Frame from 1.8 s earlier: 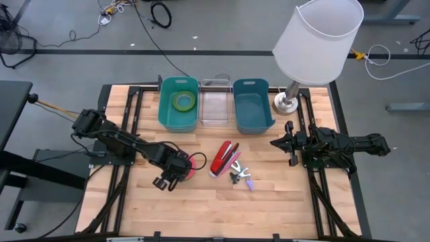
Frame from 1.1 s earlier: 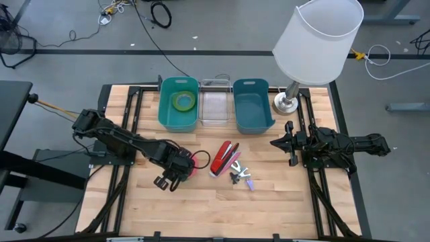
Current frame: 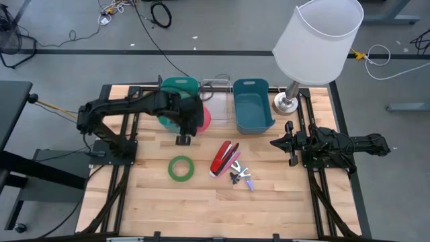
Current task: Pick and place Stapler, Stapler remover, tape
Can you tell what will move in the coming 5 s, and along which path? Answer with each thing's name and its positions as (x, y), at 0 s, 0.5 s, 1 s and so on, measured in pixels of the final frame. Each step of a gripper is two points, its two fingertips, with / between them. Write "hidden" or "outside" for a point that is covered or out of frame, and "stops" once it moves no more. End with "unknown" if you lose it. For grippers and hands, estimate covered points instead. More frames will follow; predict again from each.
red tape roll: (196, 118) (184, 101) (182, 93) (181, 94) (181, 97) stops
robot's left gripper: (196, 127)/(196, 131) (185, 107)/(186, 111) (186, 96)/(188, 100) (186, 99)/(187, 102) (187, 102)/(189, 105) (187, 101)/(190, 105) (185, 98)/(189, 104) (188, 98)/(193, 104) (194, 106)/(196, 114) (199, 120)/(199, 129) (201, 143)/(200, 153)

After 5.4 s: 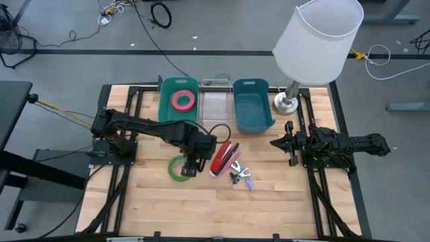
green tape roll: (181, 168) (181, 168) (181, 168) (181, 168) (181, 168) (181, 168) (181, 168) (181, 168) (181, 168) (180, 168) (181, 156)
robot's left gripper: (200, 157)/(198, 167) (189, 172)/(186, 183) (183, 179)/(180, 189) (183, 174)/(180, 184) (184, 172)/(182, 182) (183, 173)/(182, 183) (185, 174)/(184, 183) stops

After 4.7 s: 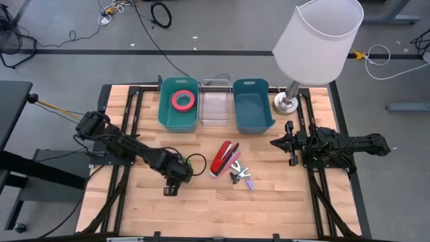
green tape roll: (179, 167) (182, 149) (184, 130) (182, 111) (179, 99) (179, 95) (180, 97) stops
robot's left gripper: (180, 178)/(179, 183) (191, 171)/(190, 176) (196, 146)/(196, 150) (190, 122)/(191, 126) (185, 106)/(187, 109) (187, 99)/(189, 102) (186, 100)/(188, 103) (189, 104)/(191, 106) (189, 101)/(191, 103) (188, 100)/(191, 103) (186, 97)/(192, 104)

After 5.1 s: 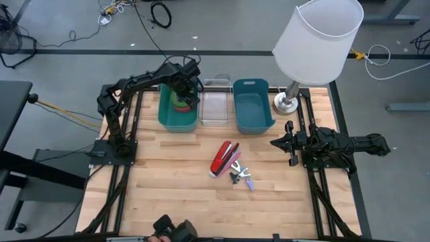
robot's left gripper: (186, 95)/(193, 102) (189, 93)/(195, 99) (195, 100)/(200, 108) (201, 111)/(205, 120) (205, 131)/(209, 141) (210, 146)/(212, 156) (215, 155)/(220, 165) (216, 157)/(221, 167) (214, 156)/(223, 170) stops

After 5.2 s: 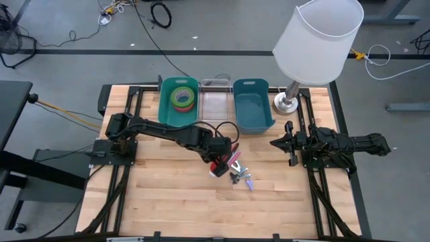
red and black stapler: (223, 157) (223, 157) (223, 157) (223, 157) (224, 156) (227, 156) (226, 155) (225, 155) (221, 137) (217, 119) (214, 106)
robot's left gripper: (214, 157)/(224, 170) (214, 154)/(224, 167) (214, 156)/(224, 169) (213, 158)/(223, 171) (215, 161)/(221, 169) (215, 161)/(221, 168) (213, 154)/(219, 162) (213, 153)/(218, 160) (211, 144)/(217, 151) (207, 123)/(214, 128) (202, 106)/(210, 109)

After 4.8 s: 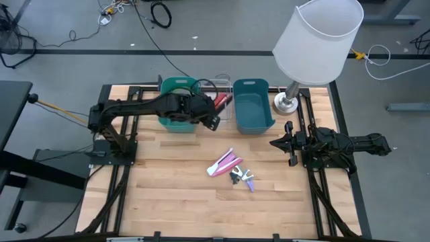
red and black stapler: (214, 108) (212, 102) (211, 97) (212, 101) (213, 104) (213, 107) stops
robot's left gripper: (203, 112)/(212, 116) (203, 104)/(212, 106) (206, 103)/(215, 105) (207, 103)/(216, 105) (207, 106)/(215, 109) (207, 109)/(216, 111) (206, 107)/(216, 110) (206, 106)/(217, 110) (216, 114)/(227, 121) (221, 138)/(229, 148) (219, 157)/(226, 169)

